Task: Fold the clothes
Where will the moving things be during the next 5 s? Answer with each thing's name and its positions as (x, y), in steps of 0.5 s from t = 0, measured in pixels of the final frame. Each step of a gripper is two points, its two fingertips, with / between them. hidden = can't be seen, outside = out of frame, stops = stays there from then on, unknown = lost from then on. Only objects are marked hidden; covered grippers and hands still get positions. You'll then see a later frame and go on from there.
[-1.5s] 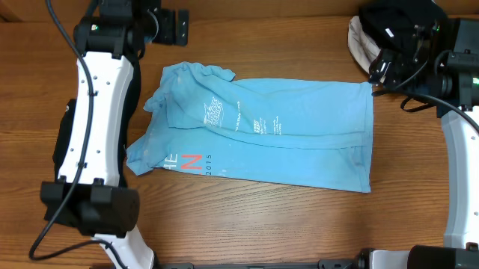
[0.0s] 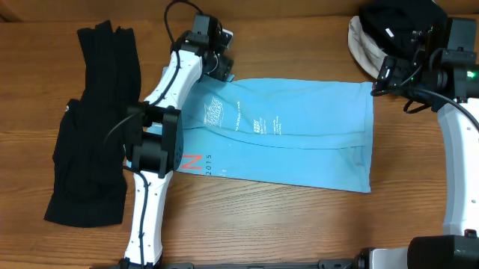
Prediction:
light blue printed T-shirt: (257, 130) (257, 129) (257, 129) (258, 132) (259, 134) (262, 138) (268, 143) stops
robot's left gripper: (210, 63)/(227, 70) (215, 64)/(215, 64) (200, 48)/(200, 48) (192, 77)/(192, 77) (200, 79)/(201, 79) (194, 101)/(195, 101) (170, 125)/(203, 129) (195, 110)/(209, 112) (194, 120)/(204, 122) (199, 121)/(212, 123) (208, 120)/(224, 124)

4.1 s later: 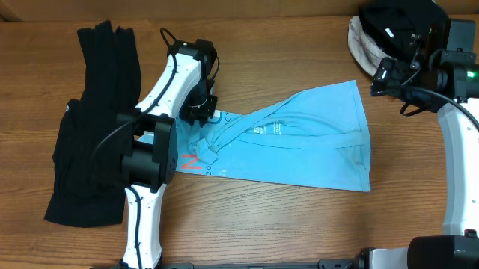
robot's left gripper: (194, 124)/(202, 125) (203, 119)/(217, 123) (207, 121)/(222, 126) (211, 116)/(225, 121) (204, 129)/(217, 134) (208, 128)/(213, 130) (205, 126)/(206, 127) (204, 121)/(211, 122) (208, 122)/(211, 122) (203, 121)/(203, 121) (195, 82)/(195, 82)
robot's right gripper: (374, 79)/(410, 92) (374, 79)/(410, 92) (374, 79)/(410, 92) (374, 79)/(410, 92) (374, 80)/(410, 92) (374, 80)/(410, 92) (374, 80)/(410, 92) (374, 80)/(410, 92) (374, 80)/(410, 92) (375, 80)/(410, 92) (372, 67)/(402, 78)

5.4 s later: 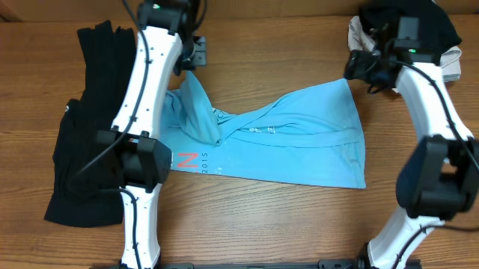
light blue printed T-shirt: (260, 138) (257, 138) (256, 136) (256, 132) (254, 116) (253, 127) (251, 132) (254, 114) (253, 104) (252, 120) (250, 129)
robot's left gripper: (186, 65)/(186, 65) (157, 43)/(157, 43) (156, 32)/(156, 32) (155, 32)/(155, 32) (140, 40)/(141, 40) (141, 65)/(141, 65) (139, 82)/(139, 82) (125, 41)/(125, 41) (123, 21)/(123, 21) (133, 66)/(134, 66) (157, 100)/(157, 100)
robot's right gripper: (346, 69)/(371, 75) (328, 79)/(346, 80) (335, 81)/(346, 82) (352, 72)/(352, 72) (385, 66)/(385, 66) (389, 88)/(389, 88) (381, 96)/(381, 96) (390, 57)/(390, 57) (394, 55)/(394, 55) (389, 85)/(389, 85) (380, 114)/(380, 114)

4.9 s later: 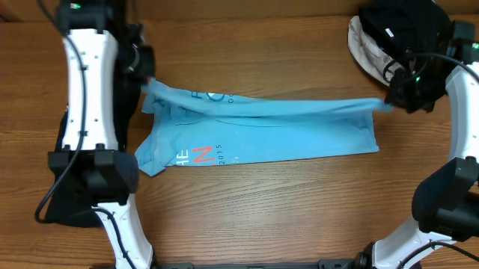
light blue printed T-shirt: (250, 129) (249, 130) (248, 130) (253, 130) (268, 131) (281, 132) (273, 131) (258, 131) (252, 131) stops
robot's left gripper: (149, 88)/(150, 88) (160, 126)/(170, 126) (140, 114)/(177, 113) (138, 59)/(176, 52) (118, 61)/(155, 50) (118, 65)/(156, 53) (117, 65)/(155, 54) (117, 65)/(155, 54) (124, 70)/(161, 62) (171, 96)/(202, 98) (179, 96)/(207, 102)
robot's right gripper: (385, 104)/(385, 104) (363, 129)/(380, 137) (361, 121)/(386, 131) (353, 130)/(376, 138) (366, 140)/(366, 140) (408, 117)/(408, 117) (343, 104)/(343, 104) (277, 107)/(286, 107) (267, 99)/(299, 100) (305, 91)/(338, 98) (307, 94)/(340, 100)

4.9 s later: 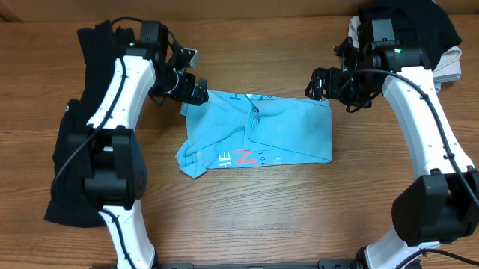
light blue printed T-shirt: (252, 131) (252, 131) (252, 131) (252, 131) (252, 131) (252, 131) (252, 131) (254, 131) (254, 139) (242, 131) (253, 132)
robot's left gripper: (178, 93)/(207, 98) (177, 100)/(205, 108) (178, 110)/(204, 119) (186, 106)/(209, 116) (175, 131)/(200, 139) (174, 128)/(203, 136) (189, 114)/(217, 122) (203, 127)/(211, 129) (202, 138)/(203, 138) (192, 113)/(193, 113) (221, 113)/(221, 113)
robot's right gripper: (307, 94)/(340, 99) (308, 95)/(341, 100) (309, 95)/(342, 100) (309, 95)/(342, 100) (309, 94)/(342, 100) (309, 94)/(342, 99) (309, 94)/(342, 99) (310, 94)/(343, 99) (323, 102)/(323, 102) (312, 124)/(312, 124) (309, 118)/(309, 118)

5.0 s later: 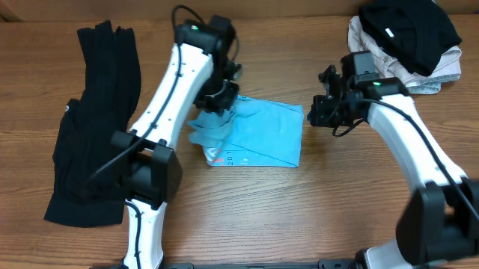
light blue printed T-shirt: (253, 132) (262, 128) (270, 125) stops
robot's left gripper: (221, 113)/(221, 113) (254, 105)/(254, 106) (268, 110)/(300, 122) (237, 50)/(273, 56) (190, 37)/(226, 35) (188, 39)/(225, 38) (187, 44)/(224, 43) (187, 51)/(223, 49) (185, 47)/(221, 47) stops
robot's right gripper: (309, 118)/(309, 118) (335, 105)/(335, 105) (345, 108)/(348, 108) (335, 103)/(344, 103) (245, 127)/(270, 116) (257, 132)/(261, 129) (288, 141)/(288, 141) (295, 168)/(313, 169) (263, 137)/(282, 133) (260, 147)/(274, 144) (284, 143)/(284, 143)

